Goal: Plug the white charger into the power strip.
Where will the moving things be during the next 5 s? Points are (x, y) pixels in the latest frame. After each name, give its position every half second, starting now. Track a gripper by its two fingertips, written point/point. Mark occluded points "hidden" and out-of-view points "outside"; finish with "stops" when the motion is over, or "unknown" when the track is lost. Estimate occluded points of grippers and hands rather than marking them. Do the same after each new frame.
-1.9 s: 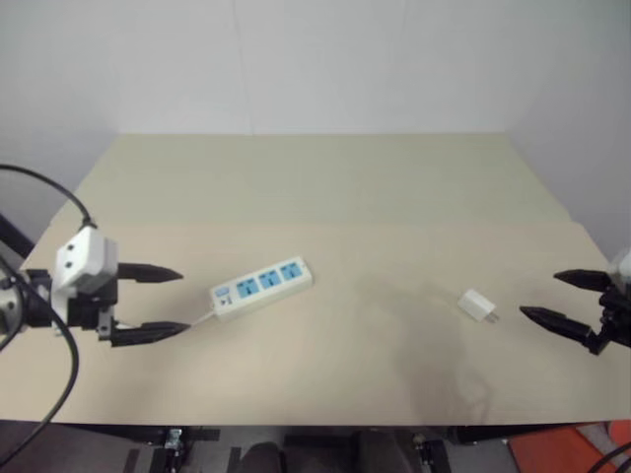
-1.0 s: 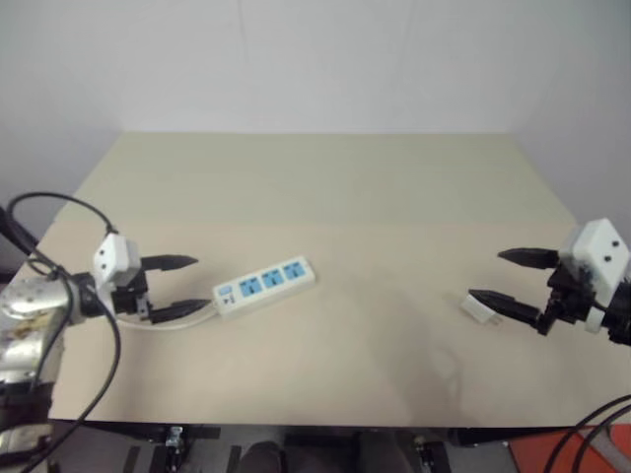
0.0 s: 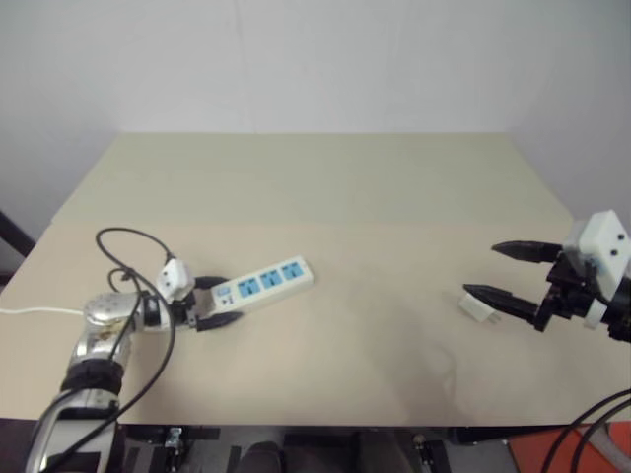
white power strip with blue sockets: (263, 288) (265, 288) (278, 289) (330, 294) (343, 298) stops
white charger: (479, 307) (482, 307) (483, 308) (488, 311) (491, 313) (494, 313) (498, 314) (498, 314) (498, 314) (436, 252) (349, 251)
left gripper: (234, 281)/(244, 314) (237, 285)/(247, 313) (248, 284)/(258, 314) (294, 280)/(302, 316) (309, 283)/(315, 318) stops
right gripper: (491, 247)/(462, 286) (490, 241)/(462, 281) (488, 236)/(461, 276) (489, 234)/(459, 274) (489, 242)/(459, 278) (484, 263)/(466, 286) (479, 284)/(473, 294) (484, 294)/(471, 309) (486, 303)/(469, 318) (420, 242)/(412, 248) (335, 238)/(331, 248)

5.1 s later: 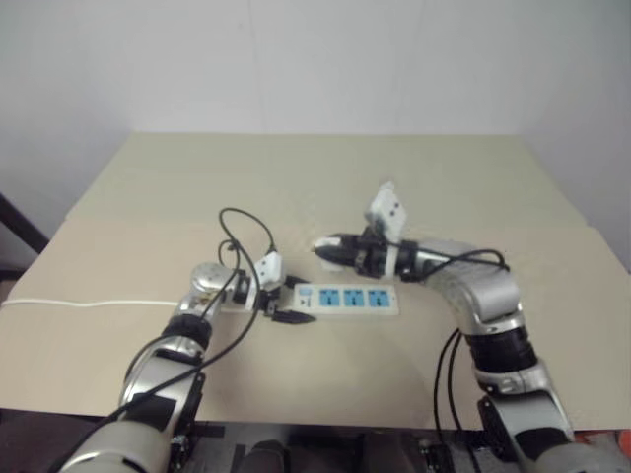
white power strip with blue sockets: (346, 301) (341, 300) (340, 303) (340, 304) (340, 306) (340, 306) (334, 306) stops
white charger: (330, 254) (309, 282) (315, 280) (319, 283) (323, 286) (325, 289) (317, 289) stops
left gripper: (313, 284)/(317, 319) (308, 284)/(312, 318) (306, 285)/(311, 320) (306, 286)/(311, 322) (306, 287)/(311, 324) (306, 288)/(312, 325) (300, 289)/(306, 326) (300, 290)/(306, 328) (301, 290)/(306, 330) (302, 290)/(307, 333) (299, 288)/(295, 328)
right gripper: (317, 240)/(314, 251) (299, 269)/(294, 283) (306, 268)/(301, 282) (311, 270)/(305, 286) (316, 273)/(310, 289) (318, 275)/(313, 293) (311, 275)/(305, 293) (311, 276)/(305, 295) (315, 276)/(307, 302) (318, 277)/(310, 309) (323, 270)/(318, 301)

